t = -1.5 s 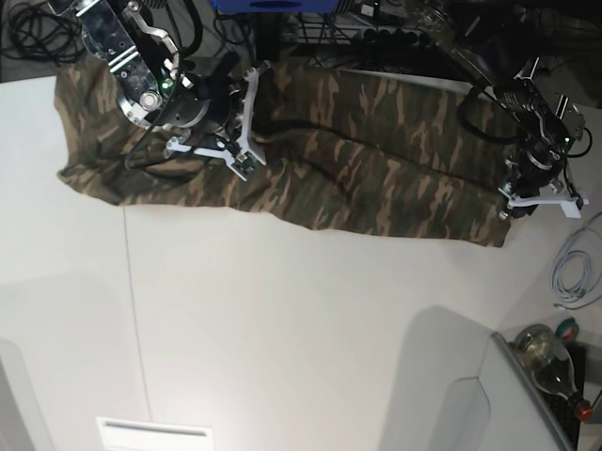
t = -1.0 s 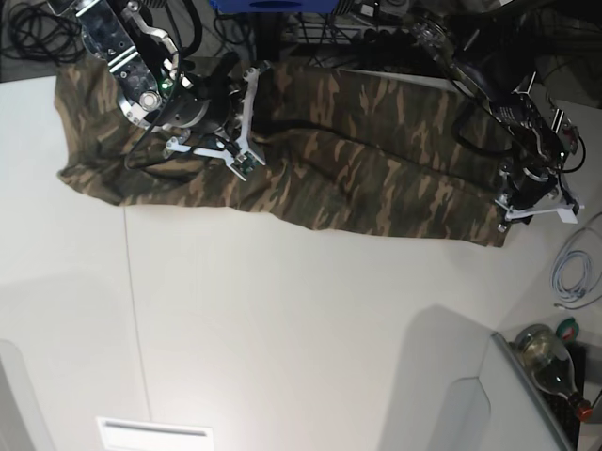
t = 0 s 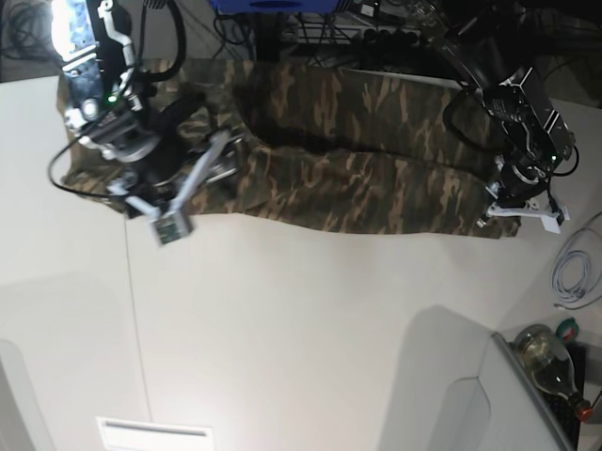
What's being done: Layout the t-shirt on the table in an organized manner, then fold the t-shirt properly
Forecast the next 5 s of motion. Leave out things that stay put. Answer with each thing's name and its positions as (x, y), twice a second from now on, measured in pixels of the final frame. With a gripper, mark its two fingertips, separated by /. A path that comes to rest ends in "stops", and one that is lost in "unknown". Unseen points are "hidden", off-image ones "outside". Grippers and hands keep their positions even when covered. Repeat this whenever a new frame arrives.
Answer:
camouflage t-shirt: (286, 147) (286, 147) (286, 147) (286, 147) (286, 147) (286, 147) (286, 148) (280, 170) (274, 175) (271, 176) (269, 175)
robot's left gripper: (496, 211)/(496, 212) (501, 211)/(501, 212) (501, 211)/(500, 212) (503, 211)/(502, 211) (503, 207)/(503, 207) (506, 206)/(505, 206) (511, 214)/(511, 215) (489, 254)/(488, 255) (480, 244)/(479, 245) (480, 238)/(479, 238) (473, 229)/(473, 229)
robot's right gripper: (240, 201)/(196, 218) (160, 217)/(121, 215) (121, 239)/(121, 239) (111, 238)/(65, 219) (231, 141)/(184, 162) (243, 122)/(195, 142) (203, 179)/(200, 181) (178, 299)/(177, 300) (190, 315)/(150, 335) (144, 262)/(95, 270) (143, 266)/(104, 269)

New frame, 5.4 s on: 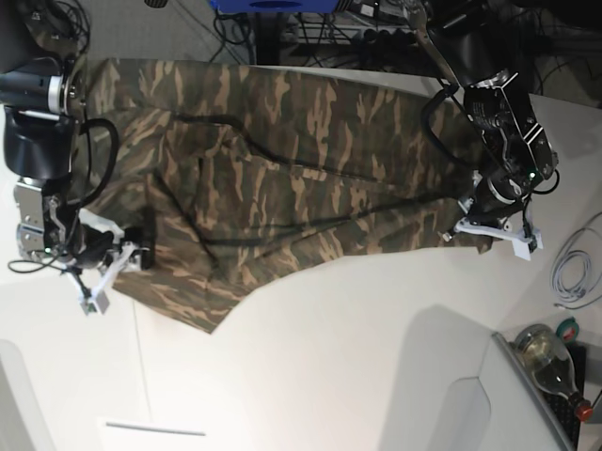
camouflage t-shirt: (269, 175) (269, 175) (269, 175) (268, 176) (266, 178) (265, 179) (264, 180) (263, 180) (263, 179) (269, 170) (275, 161)
robot's left gripper: (468, 230)/(467, 230) (467, 230)/(467, 230) (467, 233)/(466, 234) (468, 229)/(467, 230) (467, 233)/(466, 234) (482, 250)/(482, 250) (483, 256)/(483, 256) (488, 263)/(488, 263) (469, 266)/(469, 266) (467, 249)/(466, 250) (473, 242)/(472, 242)
robot's right gripper: (148, 269)/(114, 269) (107, 320)/(107, 320) (127, 291)/(88, 281) (147, 278)/(133, 275) (143, 331)/(142, 331) (150, 354)/(149, 355) (150, 375)/(149, 376) (155, 347)/(154, 347) (122, 310)/(121, 310) (112, 229)/(111, 230) (118, 183)/(117, 183)

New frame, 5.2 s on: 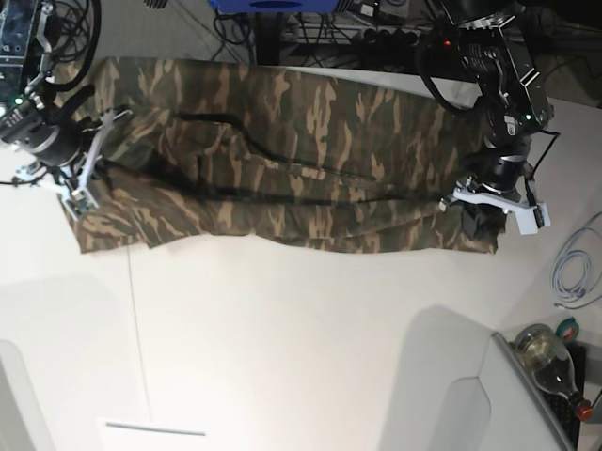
camouflage t-shirt: (277, 157) (275, 151) (276, 148) (277, 146) (277, 144) (277, 143) (277, 142) (277, 141) (277, 141) (275, 147) (272, 164)
robot's left gripper: (470, 234)/(469, 234) (473, 226)/(472, 227) (486, 233)/(485, 233) (467, 226)/(466, 226) (476, 233)/(475, 234) (475, 229)/(474, 230) (472, 214)/(472, 214) (478, 198)/(477, 198) (496, 192)/(468, 200) (458, 220)/(458, 220) (442, 223)/(442, 223)
robot's right gripper: (103, 179)/(102, 180) (112, 161)/(111, 162) (126, 157)/(125, 157) (135, 141)/(134, 141) (133, 113)/(132, 114) (135, 97)/(134, 97) (147, 99)/(146, 99) (146, 104)/(128, 104) (107, 136)/(81, 132) (87, 163)/(84, 163) (71, 211)/(70, 211)

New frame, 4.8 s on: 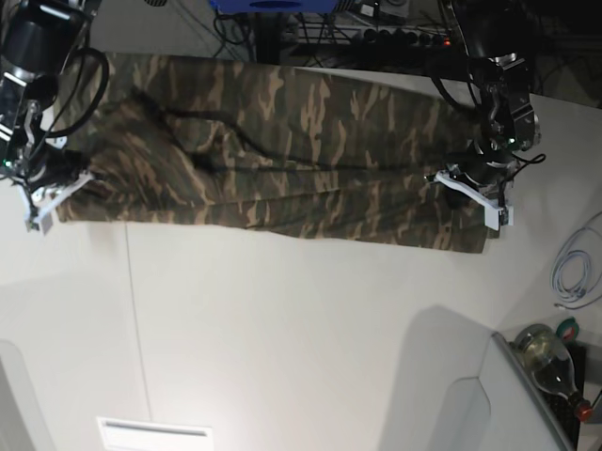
camouflage t-shirt: (273, 151) (270, 183) (270, 196) (271, 196) (277, 197) (288, 199) (299, 200) (288, 199) (278, 198) (274, 198) (269, 198)
robot's left gripper: (452, 203)/(452, 203) (436, 232)/(436, 232) (517, 210)/(517, 210) (524, 199)/(492, 211) (498, 206)/(467, 220) (478, 211)/(476, 212) (459, 227)/(456, 226) (352, 219)/(350, 218) (319, 217)/(317, 216) (302, 218)/(300, 217) (292, 221)/(289, 220)
robot's right gripper: (78, 185)/(77, 184) (83, 245)/(82, 244) (90, 271)/(89, 271) (119, 216)/(118, 216) (120, 204)/(119, 204) (121, 199)/(120, 199) (119, 198)/(118, 198) (118, 195)/(117, 195) (102, 193)/(101, 193) stops

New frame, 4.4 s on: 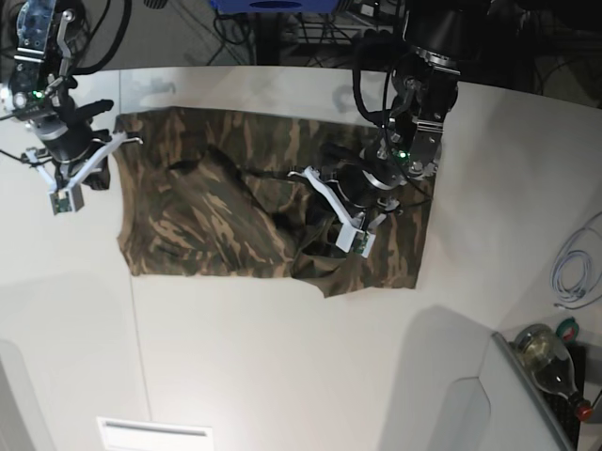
camouflage t-shirt: (275, 198) (270, 198) (265, 197) (261, 196) (261, 197) (261, 197) (261, 197) (261, 197) (261, 195) stops
robot's left gripper: (311, 221)/(309, 220) (293, 219)/(291, 218) (296, 224)/(284, 218) (281, 207)/(255, 188) (390, 183)/(378, 177) (552, 154)/(552, 154) (544, 141)/(544, 141) (542, 144)/(542, 144) (542, 148)/(542, 148) (517, 158)/(517, 158) (387, 228)/(387, 228)
robot's right gripper: (103, 193)/(102, 193) (102, 195)/(101, 195) (104, 195)/(103, 195) (103, 200)/(102, 200) (126, 234)/(125, 234) (299, 155)/(260, 177) (286, 160)/(280, 164) (308, 147)/(307, 147) (295, 143)/(294, 144) (249, 150)/(220, 160) (83, 220)/(53, 201)

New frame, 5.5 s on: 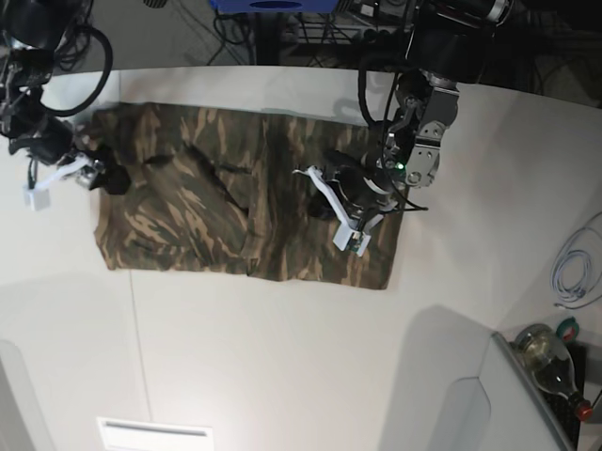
camouflage t-shirt: (252, 195) (255, 195) (261, 198) (269, 202) (277, 207) (286, 209) (293, 214) (296, 218) stops
robot's left gripper: (315, 211)/(315, 211) (432, 218)/(432, 218) (384, 217)/(384, 217) (358, 213)/(358, 213) (338, 211)/(338, 211) (339, 211)/(339, 211) (342, 211)/(342, 211) (348, 210)/(348, 210) (385, 199)/(385, 199) (528, 171)/(528, 171) (555, 157)/(555, 157)
robot's right gripper: (116, 195)/(90, 177) (160, 194)/(131, 187) (176, 195)/(154, 193) (171, 232)/(169, 232) (238, 235)/(235, 235) (280, 221)/(276, 221) (332, 224)/(292, 235) (352, 214)/(314, 232) (382, 214)/(346, 241) (419, 214)/(388, 242) (269, 285)/(268, 285)

